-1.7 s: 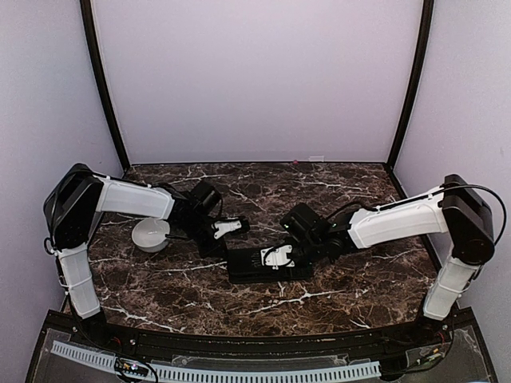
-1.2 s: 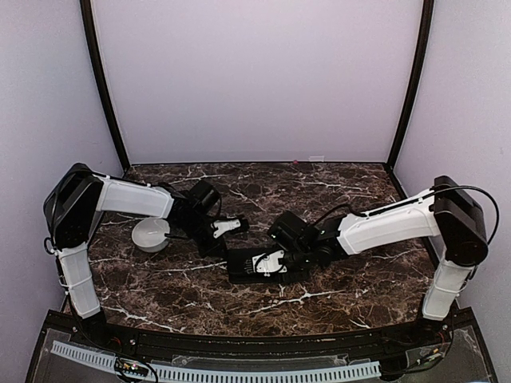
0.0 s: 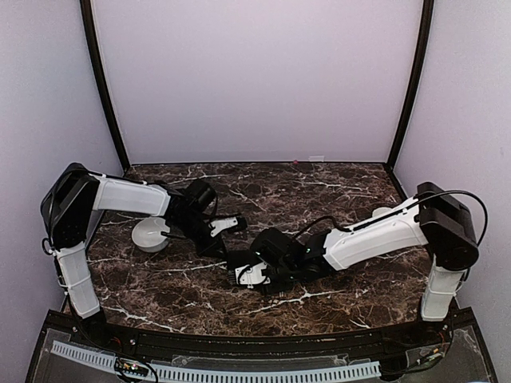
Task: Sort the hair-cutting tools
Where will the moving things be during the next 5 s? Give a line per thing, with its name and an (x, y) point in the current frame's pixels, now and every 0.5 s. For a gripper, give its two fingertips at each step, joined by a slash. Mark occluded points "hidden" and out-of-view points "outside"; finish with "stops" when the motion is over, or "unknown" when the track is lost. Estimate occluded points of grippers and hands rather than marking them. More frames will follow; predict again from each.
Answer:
black zippered case: (268, 266) (268, 266) (265, 266) (261, 263) (268, 254) (284, 246) (291, 244) stops
robot's left gripper: (226, 257)/(227, 258) (225, 266)/(225, 266) (224, 270)/(224, 270) (219, 282)/(219, 282) (222, 256)/(222, 256) (250, 242)/(251, 242) (249, 232)/(252, 237) (248, 233)/(252, 240) (248, 235)/(251, 241) (253, 238)/(253, 238) (245, 242)/(245, 243)
robot's right gripper: (262, 285)/(258, 262) (262, 282)/(260, 261) (264, 282)/(262, 261) (267, 278)/(266, 258) (284, 263)/(285, 243) (302, 250)/(305, 227) (295, 260)/(295, 236) (295, 256)/(294, 234) (295, 258)/(294, 239) (294, 257)/(293, 238) (294, 253)/(294, 238)

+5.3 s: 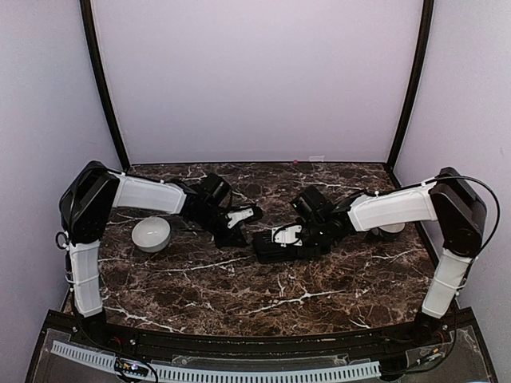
black zippered case: (291, 244) (291, 244) (291, 244) (291, 244) (291, 244) (288, 246) (287, 255) (287, 255) (287, 255) (281, 255) (272, 256)
robot's left gripper: (244, 247)/(244, 247) (255, 262)/(255, 262) (263, 264)/(263, 266) (257, 228)/(263, 241) (250, 194)/(266, 205) (249, 236)/(262, 247) (240, 242)/(253, 253) (258, 244)/(271, 257) (256, 244)/(270, 255) (244, 248)/(257, 259) (238, 249)/(251, 260)
robot's right gripper: (293, 252)/(293, 238) (292, 252)/(292, 238) (295, 255)/(296, 238) (322, 229)/(336, 201) (321, 234)/(332, 222) (307, 232)/(314, 226) (279, 229)/(285, 221) (317, 215)/(325, 201) (319, 265)/(323, 252) (300, 261)/(302, 250) (290, 263)/(292, 251)

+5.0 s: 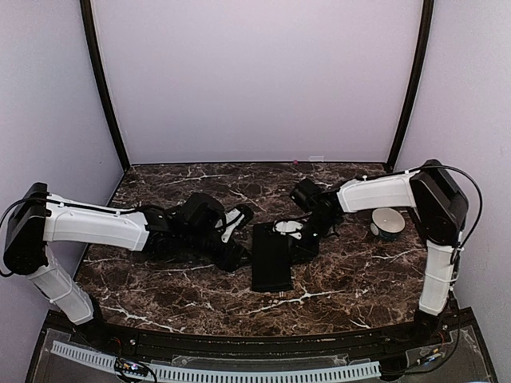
robot's left gripper: (238, 249)/(251, 260) (247, 240)/(260, 251) (255, 248)/(267, 257) (260, 256)/(271, 264) (263, 255)/(272, 263) (263, 256)/(272, 263) (252, 262)/(263, 276) (263, 274)/(271, 294) (267, 270)/(272, 287) (272, 280)/(272, 282) (268, 281)/(269, 283)
robot's right gripper: (291, 263)/(294, 251) (315, 236)/(326, 210) (314, 277)/(316, 261) (299, 287)/(301, 273) (295, 294)/(297, 281) (293, 289)/(294, 284) (296, 284)/(296, 284) (295, 285)/(295, 285) (295, 286)/(295, 286) (297, 282)/(297, 282) (295, 259)/(296, 259)

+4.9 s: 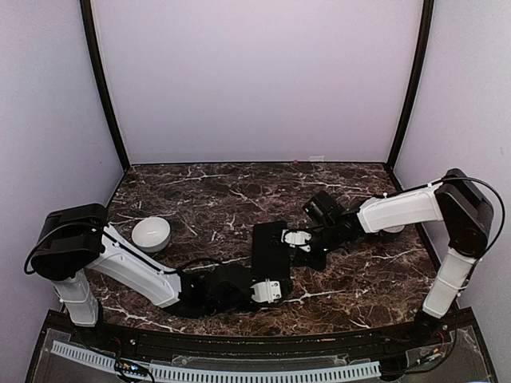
black zippered case: (271, 257) (269, 259) (264, 261) (265, 268) (265, 272) stops
robot's left gripper: (269, 280)/(270, 282) (263, 283)/(263, 285) (250, 283)/(250, 285) (236, 273)/(241, 285) (261, 276)/(267, 290) (273, 276)/(275, 286) (275, 277)/(276, 279) (271, 283)/(271, 285) (270, 285)/(270, 287) (269, 283)/(269, 285) (267, 282)/(267, 283)
robot's right gripper: (296, 263)/(296, 263) (297, 239)/(297, 239) (298, 239)/(298, 238) (310, 258)/(310, 257) (301, 283)/(301, 283) (301, 284)/(301, 284) (310, 281)/(310, 281) (315, 271)/(315, 271) (312, 265)/(312, 265) (312, 263)/(312, 262) (313, 235)/(316, 228)

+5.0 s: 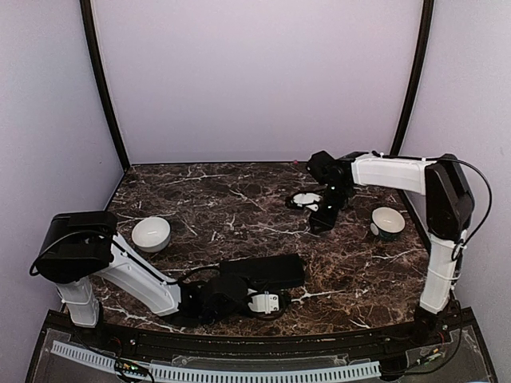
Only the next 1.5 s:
robot's left gripper: (267, 281)/(267, 283) (262, 271)/(265, 284) (200, 193)/(222, 217) (145, 129)/(180, 140)
robot's right gripper: (314, 232)/(316, 226) (329, 219)/(333, 211) (365, 200)/(390, 180) (368, 159)/(398, 150)

